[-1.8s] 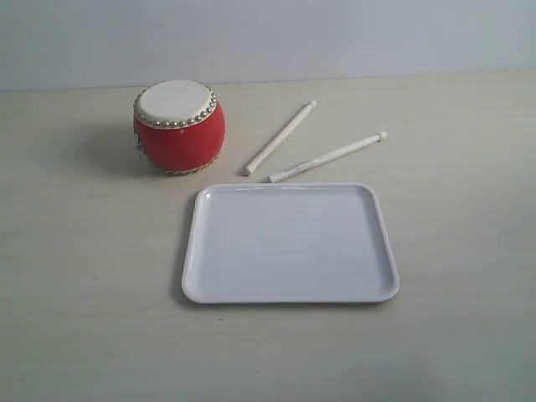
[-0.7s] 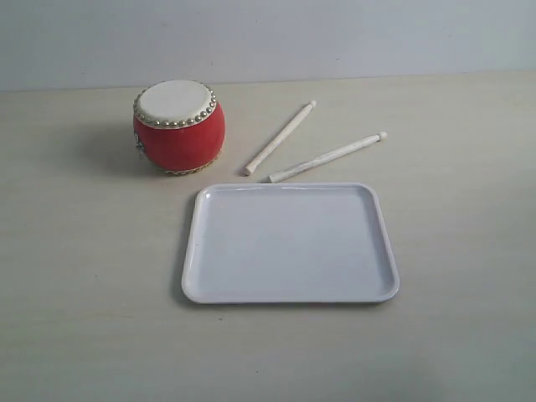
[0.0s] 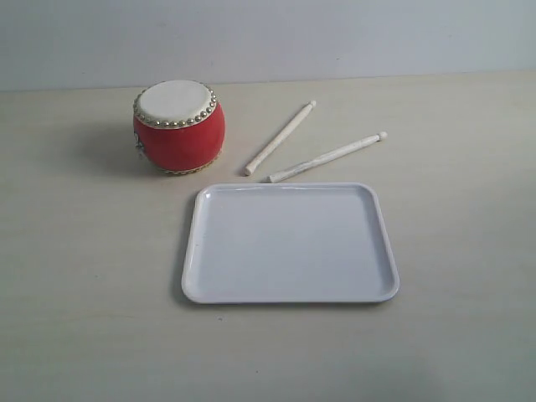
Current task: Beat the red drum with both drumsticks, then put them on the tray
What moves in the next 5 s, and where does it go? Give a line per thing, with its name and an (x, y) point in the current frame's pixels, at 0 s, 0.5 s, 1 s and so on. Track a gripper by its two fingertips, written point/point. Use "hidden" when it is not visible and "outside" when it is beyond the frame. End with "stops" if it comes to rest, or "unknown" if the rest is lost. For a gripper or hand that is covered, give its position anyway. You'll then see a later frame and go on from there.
robot's left gripper: outside (16, 41)/(16, 41) (181, 72)/(181, 72) (217, 79)/(218, 80) (233, 88)/(233, 88) (248, 103)/(268, 112) (252, 124)/(278, 137) (252, 130)/(276, 144) (253, 133)/(277, 149) stops

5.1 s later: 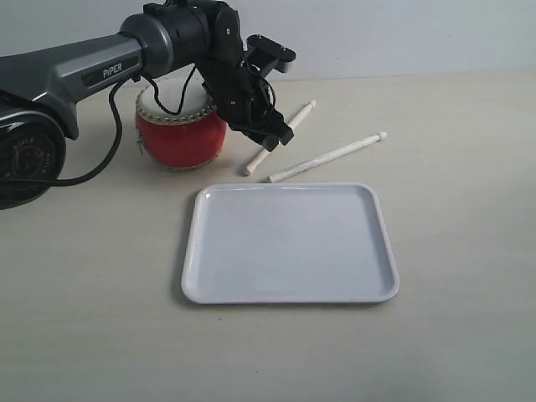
wooden drumstick: (280, 138) (280, 138) (280, 138) (280, 138) (281, 138) (283, 138) (295, 84) (320, 78) (319, 63) (302, 51) (286, 44)
robot's left gripper: (253, 133)/(277, 150) (276, 121)/(299, 139) (273, 134)/(295, 153) (263, 140)/(285, 159) (253, 147)/(276, 165) (260, 156)/(268, 163) (268, 105)/(278, 111) (296, 133)/(306, 139) (307, 82)/(315, 86) (315, 77)/(320, 84) (284, 57)/(288, 63)
robot's right gripper: outside outside outside outside outside outside outside outside outside outside (372, 15)/(373, 15)

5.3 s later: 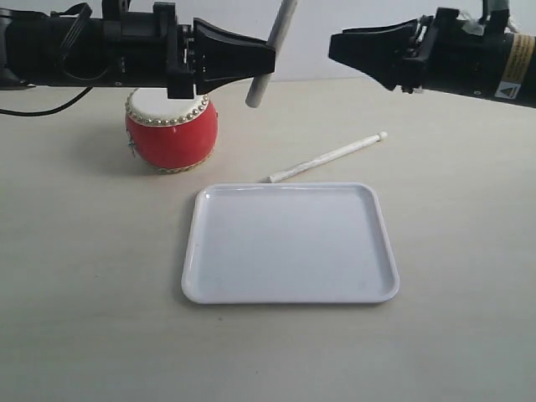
wooden drumstick: (276, 40) (288, 44) (301, 49) (303, 48) (302, 47) (304, 47) (304, 45) (304, 44) (362, 22) (411, 19) (430, 40)
robot's left gripper: (278, 54)/(282, 60) (279, 55)/(283, 61) (305, 65)/(309, 72) (305, 64)/(309, 71) (304, 63)/(308, 70) (305, 62)/(309, 69) (307, 53)/(312, 59) (305, 55)/(310, 59) (295, 49)/(317, 64) (286, 38)/(332, 66) (273, 91)/(311, 123)
robot's right gripper: (326, 46)/(337, 40) (277, 37)/(295, 23) (279, 9)/(298, 5) (283, 3)/(294, 7) (284, 3)/(289, 5) (282, 1)/(291, 5) (280, 3)/(292, 9) (283, 10)/(288, 12) outside outside (405, 13)/(413, 14)

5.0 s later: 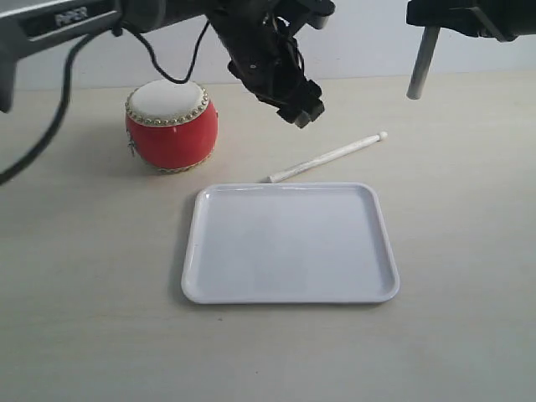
wooden drumstick: (430, 40) (430, 42) (430, 42) (426, 40) (423, 39) (426, 42) (411, 37) (369, 20) (429, 13) (343, 56) (280, 123)
wooden drumstick: (327, 157) (327, 157) (327, 157) (327, 157) (327, 144) (331, 76) (312, 29) (260, 14) (154, 41) (112, 102) (104, 134)
robot's left gripper: (273, 91)/(311, 123) (289, 134)/(317, 165) (288, 145)/(314, 177) (287, 150)/(312, 182) (290, 171)/(297, 181) (298, 137)/(305, 145) outside/(302, 5) (233, 22)/(245, 31) (127, 69)/(142, 80) (54, 144)/(69, 152) (68, 178)/(81, 183)
robot's right gripper: (405, 13)/(413, 14) (405, 15)/(413, 16) (405, 15)/(413, 15) (398, 12)/(406, 12) (398, 11)/(405, 11) (398, 11)/(406, 11) outside outside outside (342, 100)/(351, 93) (278, 158)/(286, 151)

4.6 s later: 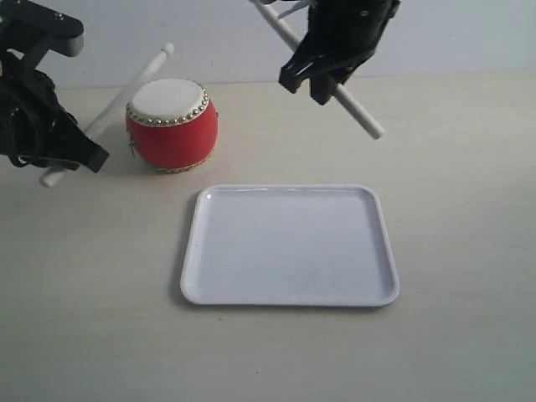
wooden drumstick: (317, 67) (271, 137) (248, 122) (248, 137) (248, 122) (243, 93) (234, 126) (229, 110) (222, 90) (232, 155) (224, 80)
wooden drumstick: (107, 116) (103, 139) (85, 138) (81, 118) (88, 120) (104, 142) (95, 123) (92, 115) (112, 165) (103, 105) (123, 163)
robot's left gripper: (66, 154)/(80, 162) (67, 174)/(80, 180) (48, 179)/(62, 185) (44, 153)/(59, 158) (44, 152)/(59, 158) (86, 204)/(98, 209) (57, 162)/(71, 167) (64, 169)/(78, 174) (83, 210)/(96, 215) (72, 162)/(86, 167) (99, 219)/(110, 224)
robot's right gripper: (316, 100)/(325, 93) (279, 168)/(287, 160) (256, 152)/(263, 145) (257, 159)/(264, 152) (267, 174)/(274, 167) (242, 103)/(251, 96) (237, 162)/(245, 156) (234, 134)/(242, 127) (221, 116)/(230, 108) (244, 182)/(251, 175) (224, 89)/(233, 81)

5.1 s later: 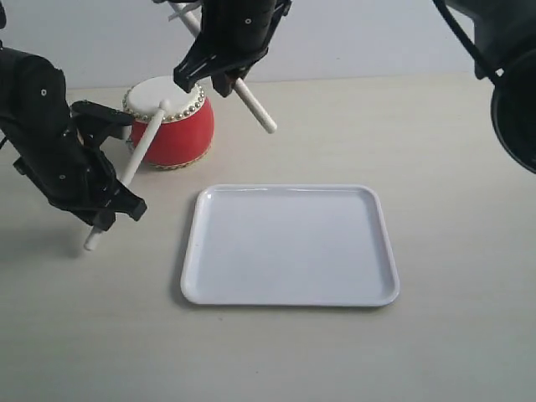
wooden drumstick: (222, 65) (230, 122) (223, 89) (230, 140) (225, 64) (226, 75) (248, 129) (270, 184) (282, 217) (282, 224) (285, 230)
wooden drumstick: (126, 175) (101, 131) (114, 166) (95, 122) (114, 170) (99, 119) (83, 98) (67, 78) (58, 65) stops
robot's left gripper: (100, 221)/(112, 226) (62, 167)/(77, 173) (91, 224)/(103, 229) (61, 182)/(75, 187) (93, 230)/(105, 235) (74, 168)/(88, 173) (49, 118)/(65, 124) stops
robot's right gripper: (221, 93)/(230, 86) (246, 180)/(253, 172) (219, 99)/(228, 92) (241, 187)/(248, 180) (221, 87)/(230, 80) (222, 99)/(230, 91) (276, 183)/(281, 174) (303, 229)/(303, 219) (305, 245)/(305, 236) (291, 242)/(292, 232) (297, 244)/(297, 216)

